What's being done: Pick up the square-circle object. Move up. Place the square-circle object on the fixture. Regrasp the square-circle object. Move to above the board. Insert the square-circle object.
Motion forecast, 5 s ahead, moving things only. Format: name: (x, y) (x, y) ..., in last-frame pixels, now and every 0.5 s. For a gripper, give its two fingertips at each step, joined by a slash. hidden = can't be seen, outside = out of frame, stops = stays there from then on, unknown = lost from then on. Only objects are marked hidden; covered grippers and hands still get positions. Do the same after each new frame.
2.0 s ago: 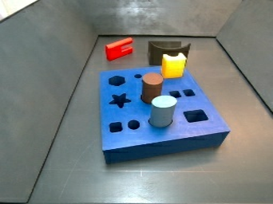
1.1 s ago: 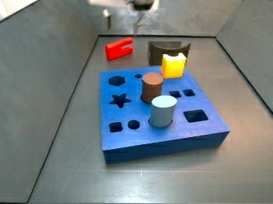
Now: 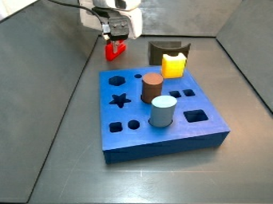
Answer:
red square-circle peg: (115, 49) (116, 49) (118, 49) (119, 41) (118, 28) (117, 10) (121, 2) (130, 1) (142, 0) (151, 3) (163, 7)
gripper: (118, 53)/(108, 50) (118, 54)/(109, 51) (121, 52)/(112, 50) (121, 46)/(112, 44) (121, 32)/(111, 30) (120, 13)/(109, 12) (127, 2)/(114, 2) outside outside (161, 3)/(148, 4) (171, 5)/(157, 6)

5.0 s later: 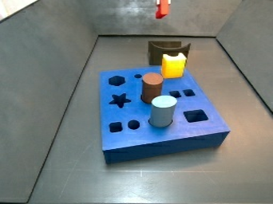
red square-circle peg: (163, 7) (165, 19) (167, 31) (168, 36) (168, 38) stops
gripper: (171, 5)/(157, 6) (181, 6)/(167, 7) (177, 28)/(165, 28) (177, 40)/(166, 39) (182, 41)/(160, 40) (188, 27)/(161, 26) (193, 5)/(163, 5) (197, 1)/outside (196, 2)/outside (194, 2)/outside outside

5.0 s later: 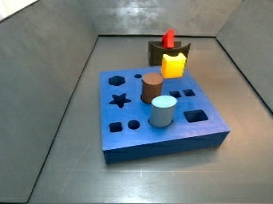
red square-circle peg: (168, 40) (168, 40) (168, 40) (168, 40) (168, 40) (169, 39) (171, 33) (175, 14) (177, 0) hidden hidden
gripper: outside outside outside (184, 16)/(157, 15) (181, 34)/(155, 34) (180, 46)/(156, 46) (177, 37)/(166, 37) (182, 16)/(170, 16) outside outside outside

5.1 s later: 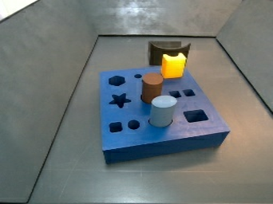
red square-circle peg: hidden hidden hidden (129, 2) (129, 7) (128, 20) (125, 45) (123, 72) (121, 86) (121, 91) (120, 97)
gripper: outside outside outside outside outside (139, 16)/(118, 8) (133, 39)/(120, 28) (129, 72)/(121, 59) (121, 97)/(116, 82) (127, 107)/(123, 93) (118, 107)/(115, 92)

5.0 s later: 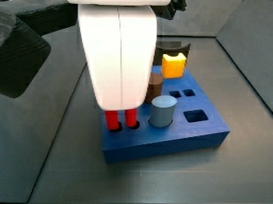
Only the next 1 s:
red square-circle peg: (120, 97) (123, 104) (123, 113)
gripper: (118, 107)/(115, 92) (122, 112)/(119, 98) (121, 117)/(118, 102)

